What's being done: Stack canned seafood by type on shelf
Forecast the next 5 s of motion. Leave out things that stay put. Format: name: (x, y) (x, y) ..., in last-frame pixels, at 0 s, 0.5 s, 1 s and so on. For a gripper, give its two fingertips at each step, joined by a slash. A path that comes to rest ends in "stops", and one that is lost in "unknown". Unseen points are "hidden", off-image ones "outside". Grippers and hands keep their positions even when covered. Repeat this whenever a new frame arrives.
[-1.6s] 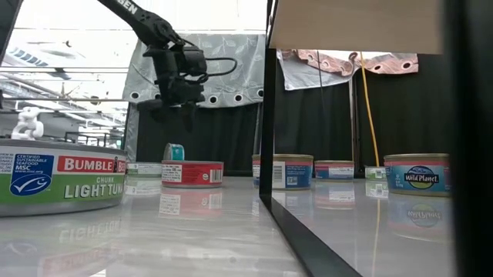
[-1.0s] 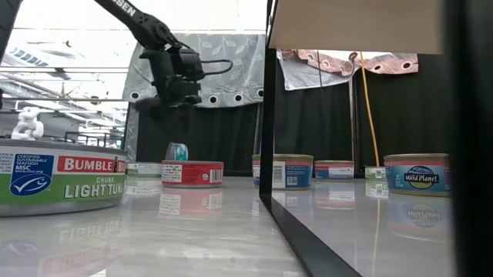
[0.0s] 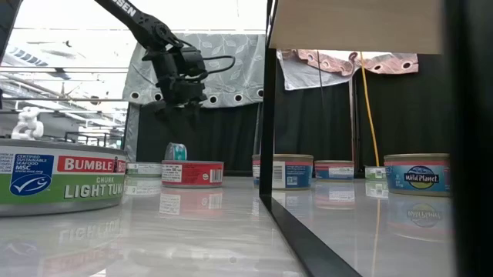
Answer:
robot's left gripper: (196, 130)/(178, 137) (192, 131)/(175, 137) (192, 137)/(171, 142) (188, 152)/(169, 156) (187, 136)/(177, 138) (244, 5)/outside outside outside outside outside outside
robot's right gripper: outside/(359, 5) outside/(359, 5) outside/(356, 3) outside/(357, 3) outside/(356, 3) outside outside outside outside outside outside

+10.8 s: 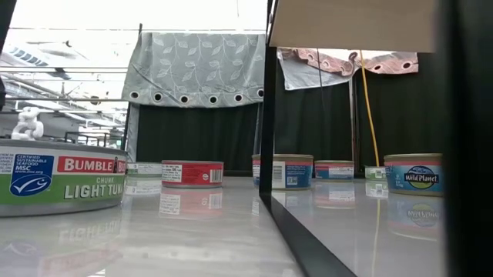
red tuna can: (193, 174) (193, 174) (193, 174) (193, 174) (193, 174) (193, 174) (193, 174) (194, 174) (176, 157) (157, 154) (142, 155)
robot's left gripper: outside outside outside (170, 52)/(171, 50) (189, 123)/(189, 123) (168, 136)/(168, 135) (157, 149)/(157, 149) (160, 161)/(160, 161) (148, 168)/(148, 168) (111, 151)/(111, 151) (143, 85)/(123, 77)

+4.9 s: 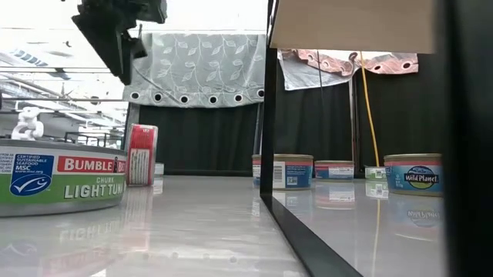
red tuna can: (142, 155) (143, 156) (142, 155) (158, 157) (178, 165) (179, 170) (173, 173) (188, 172) (218, 163) (224, 171) (223, 174)
robot's left gripper: (128, 85)/(118, 76) (170, 112)/(129, 117) (169, 140)/(128, 141) (155, 139)/(144, 139) (148, 109)/(144, 103) (169, 114)/(168, 113) (164, 145)/(164, 145) (166, 150)/(166, 150) (151, 170)/(151, 170) (199, 133)/(199, 133) (198, 155)/(198, 155)

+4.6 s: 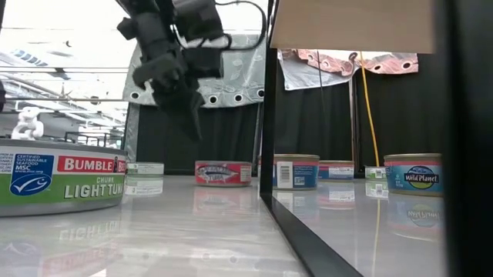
red tuna can: (223, 174) (223, 174) (219, 170) (197, 159) (204, 175) (204, 175) (204, 175) (206, 175) (204, 172) (194, 165) (183, 158)
robot's left gripper: (198, 143)/(198, 143) (197, 155)/(197, 155) (194, 165)/(194, 165) (154, 177)/(154, 177) (165, 107)/(164, 106) (175, 150)/(175, 150) (172, 159)/(172, 159) (168, 169)/(168, 169) (171, 152)/(171, 152) (179, 159)/(179, 159) (174, 175)/(174, 175)

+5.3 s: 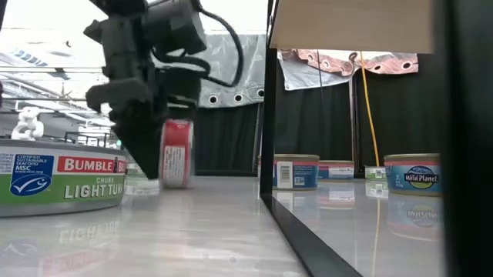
red tuna can: (176, 154) (176, 154) (176, 154) (175, 154) (179, 139) (199, 62) (216, 1) hidden hidden hidden hidden
robot's left gripper: (147, 185)/(147, 185) (108, 151)/(108, 151) (172, 108)/(143, 98) (191, 119)/(148, 119) (195, 135)/(161, 140) (175, 138)/(156, 138) outside outside outside outside outside

